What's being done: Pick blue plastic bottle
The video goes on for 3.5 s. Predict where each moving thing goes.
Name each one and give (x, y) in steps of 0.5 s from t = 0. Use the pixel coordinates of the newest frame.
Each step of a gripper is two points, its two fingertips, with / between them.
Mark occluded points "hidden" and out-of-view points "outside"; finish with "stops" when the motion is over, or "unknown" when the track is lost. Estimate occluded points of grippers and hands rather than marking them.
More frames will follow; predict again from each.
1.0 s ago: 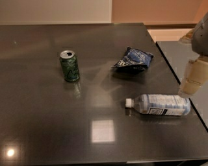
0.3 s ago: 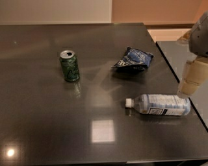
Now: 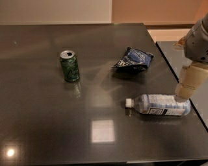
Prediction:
blue plastic bottle: (160, 105) (160, 105) (160, 105) (160, 105) (160, 105) (160, 105) (160, 105) (161, 99)
robot gripper: (180, 100)/(173, 47) (178, 111)/(166, 58) (177, 123)/(161, 70) (176, 129)/(158, 77) (172, 131)/(155, 80) (168, 128)/(153, 85) (161, 117)/(154, 95) (161, 110)/(155, 88)

